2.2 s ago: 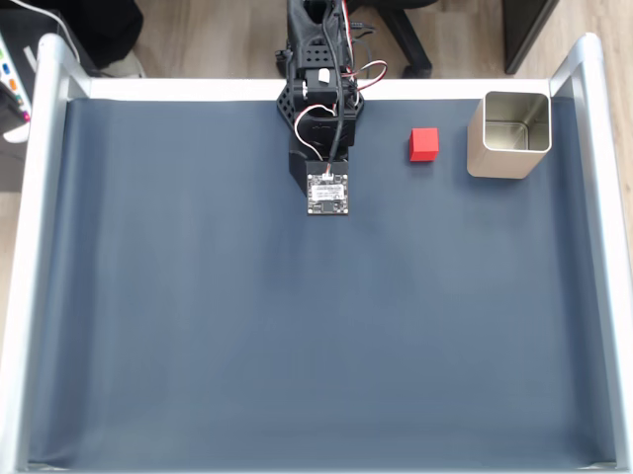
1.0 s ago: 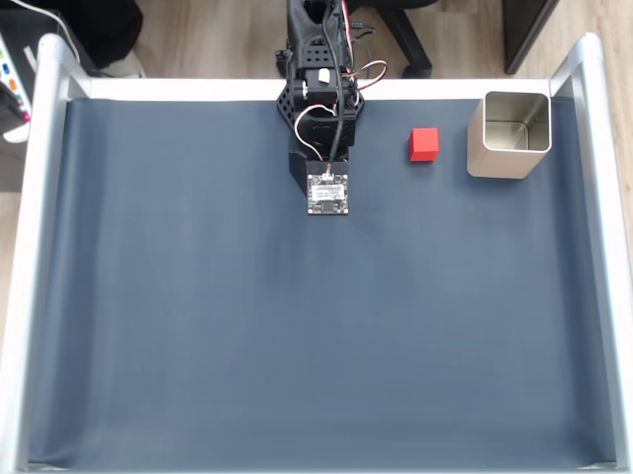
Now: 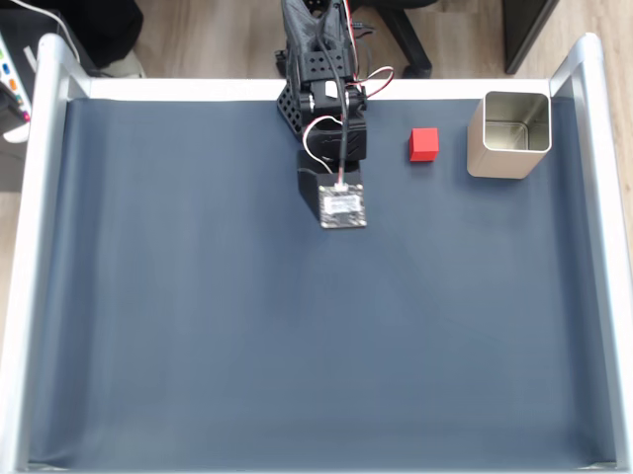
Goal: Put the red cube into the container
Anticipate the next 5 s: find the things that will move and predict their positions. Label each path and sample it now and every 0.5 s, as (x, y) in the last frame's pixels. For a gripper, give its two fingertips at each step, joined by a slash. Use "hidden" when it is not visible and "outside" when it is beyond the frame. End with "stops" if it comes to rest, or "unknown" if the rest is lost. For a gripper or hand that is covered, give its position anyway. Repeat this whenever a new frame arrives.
black robot gripper: (323, 223)/(332, 222) (352, 209)/(363, 206) (376, 182)/(383, 173) (400, 154)/(403, 139) (420, 134)/(420, 113) (424, 143)/(424, 116) (428, 152)/(429, 119) (428, 157)/(430, 123) (427, 159)/(428, 127) (426, 161)/(427, 132) (429, 160)/(430, 137)

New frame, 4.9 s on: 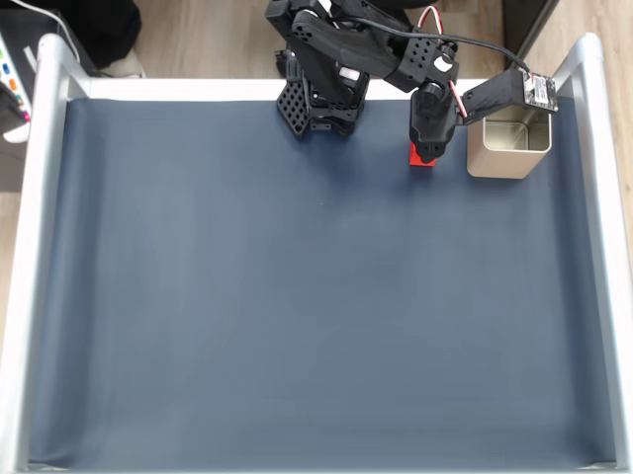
red cube: (422, 150) (443, 139) (467, 127) (499, 120) (518, 117) (526, 118) (519, 120) (517, 121) (514, 126) (511, 132) (509, 134)
black robot gripper: (425, 162)/(426, 139) (444, 151)/(444, 129) (468, 139)/(467, 115) (500, 133)/(498, 109) (519, 130)/(516, 105) (527, 131)/(524, 106) (521, 133)/(518, 108) (519, 133)/(516, 107) (517, 134)/(515, 106) (516, 136)/(514, 104) (515, 140)/(514, 108)

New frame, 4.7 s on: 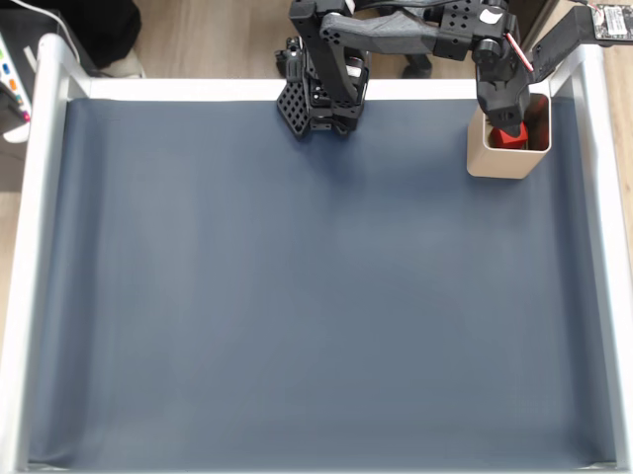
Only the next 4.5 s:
black robot gripper: (515, 136)/(513, 104) (515, 142)/(514, 111) (471, 185)/(476, 166) (402, 233)/(413, 228) (329, 238)/(341, 238) (317, 231)/(329, 233) (317, 215)/(327, 218) (318, 200)/(327, 201) stops

